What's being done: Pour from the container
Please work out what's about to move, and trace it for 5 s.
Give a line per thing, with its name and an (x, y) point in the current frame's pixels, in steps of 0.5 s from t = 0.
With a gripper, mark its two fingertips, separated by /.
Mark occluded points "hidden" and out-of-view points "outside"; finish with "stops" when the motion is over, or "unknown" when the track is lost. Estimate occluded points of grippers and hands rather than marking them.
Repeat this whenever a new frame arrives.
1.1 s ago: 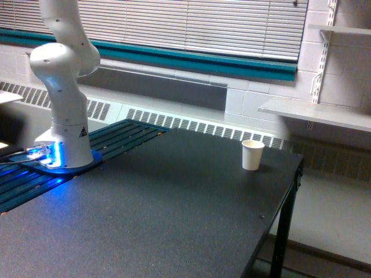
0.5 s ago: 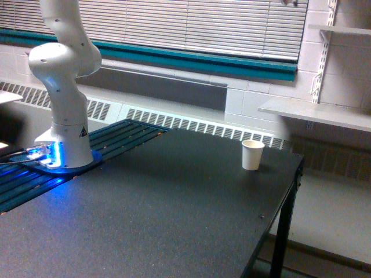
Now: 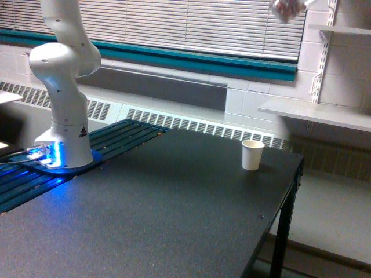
clear plastic cup: (294, 2) (290, 33) (277, 57) (261, 79) (249, 96) (242, 108) (237, 120) (234, 128) (237, 129) (239, 129) (241, 129)
small colorful pieces: (285, 10) (279, 44) (265, 69) (249, 89) (236, 105) (230, 117) (225, 128) (224, 134) (227, 134) (229, 134) (231, 134)
gripper: outside (290, 38)/(289, 39) (275, 65)/(274, 65) (257, 88)/(256, 88) (246, 100)/(245, 100) (240, 112)/(239, 112) (234, 124)/(233, 124) (231, 131)/(230, 131) (236, 130)/(235, 130) stops

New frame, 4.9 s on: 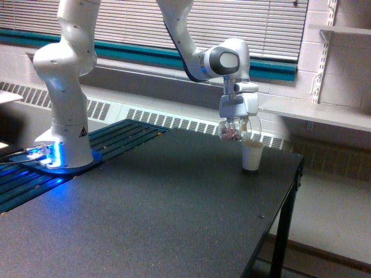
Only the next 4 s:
small colorful pieces: (231, 133) (233, 135) (238, 136) (249, 140) hidden hidden hidden hidden hidden

